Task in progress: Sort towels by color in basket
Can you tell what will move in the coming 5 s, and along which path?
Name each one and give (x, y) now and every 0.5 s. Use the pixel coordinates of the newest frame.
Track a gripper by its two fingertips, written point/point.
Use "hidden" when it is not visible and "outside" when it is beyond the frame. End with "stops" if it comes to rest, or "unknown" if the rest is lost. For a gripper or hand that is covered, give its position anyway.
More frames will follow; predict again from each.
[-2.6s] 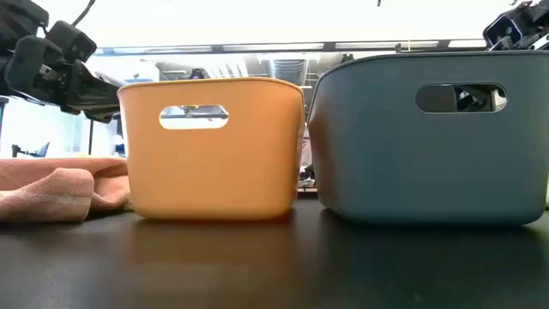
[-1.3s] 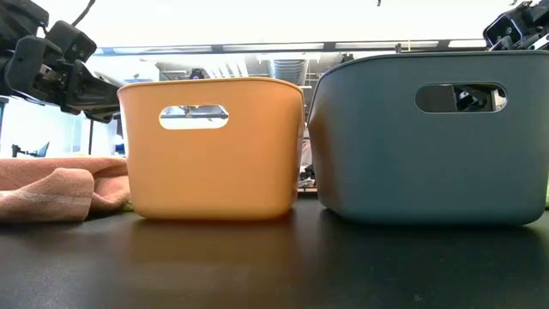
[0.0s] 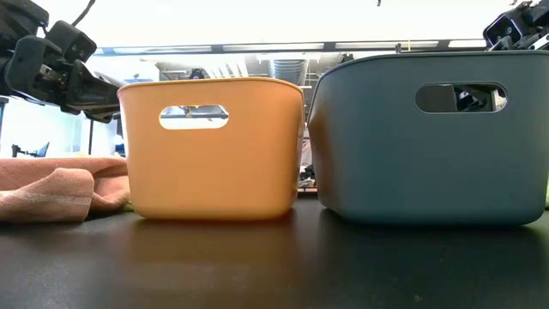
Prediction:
lime green towel: (515, 194) (515, 194) (515, 194) (515, 194) (515, 194) (515, 194) (515, 194) (508, 184) (468, 126) (404, 48) hidden
right gripper: (431, 108)/(436, 112) (439, 44)/(442, 48) outside (455, 90)/(468, 90) (461, 121)/(486, 121) (470, 167)/(513, 168) (476, 189)/(515, 190) (489, 178)/(498, 178) (474, 112)/(485, 112) outside outside

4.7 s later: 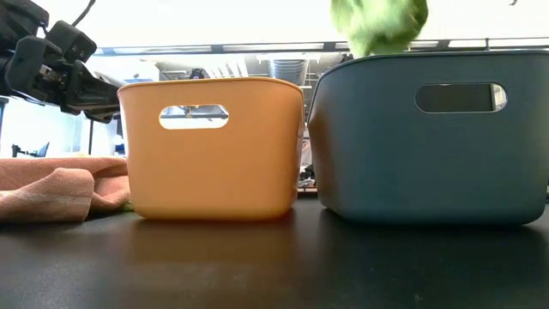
pale green towel: hidden hidden hidden hidden hidden hidden hidden hidden (345, 84) (443, 50) (377, 57)
right gripper: outside outside (385, 150)/(413, 150) (379, 99)/(404, 99) (381, 118)/(412, 118) (385, 157)/(422, 157) (377, 185)/(407, 185) (386, 165)/(393, 165) (384, 29)/(390, 33) outside outside

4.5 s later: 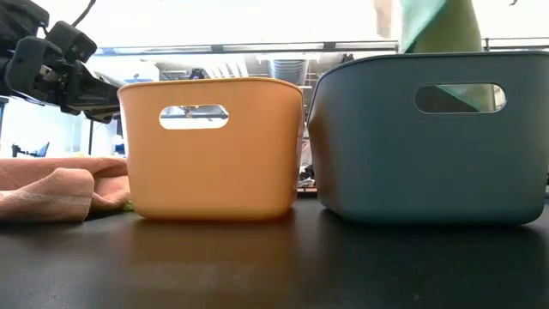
pale green towel: (443, 50) (377, 57) (390, 72) (386, 98) hidden hidden hidden hidden hidden hidden hidden
right gripper: outside outside (408, 0)/(416, 3) (390, 35)/(397, 39) (390, 108)/(398, 111) (385, 161)/(399, 161) (376, 162)/(397, 162) (372, 146)/(401, 146) (370, 154)/(397, 154) (368, 162)/(393, 162) outside

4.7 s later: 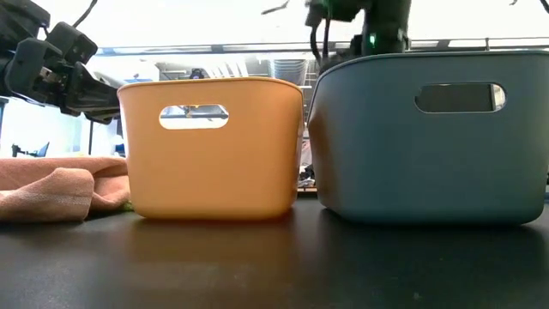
yellow-orange towel: hidden hidden hidden hidden (547, 182) (547, 185) (547, 189) (547, 189) (547, 190) (466, 114) (365, 17)
right gripper: (367, 165)/(391, 165) outside outside outside (537, 165)/(546, 167) outside outside outside outside outside outside

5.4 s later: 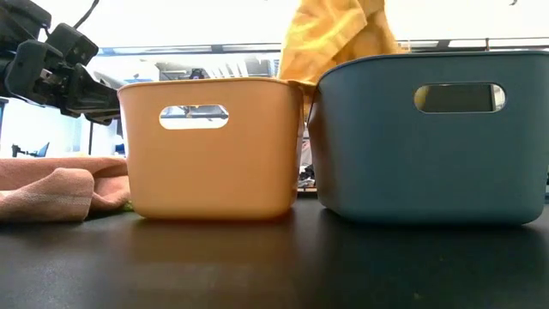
yellow-orange towel: (341, 53) (273, 56) (187, 47) (199, 67) (210, 86) (211, 113) (209, 141) (208, 155) (209, 158) stops
right gripper: outside outside outside outside (204, 26)/(208, 33) (207, 64)/(215, 69) (210, 111)/(224, 115) (220, 127)/(240, 130) (234, 122)/(260, 124) outside outside

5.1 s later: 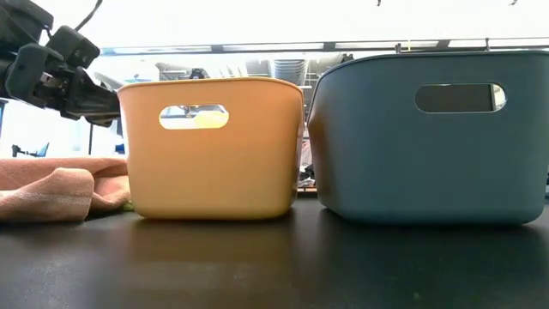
pale green towel: hidden hidden hidden (482, 50) (419, 41) (445, 54) (414, 77) (429, 118) hidden hidden (439, 150)
right gripper: outside outside outside outside outside outside (377, 5)/(386, 5) (416, 66)/(426, 66) (424, 139)/(441, 139) (413, 124)/(435, 131) (409, 51)/(430, 70)

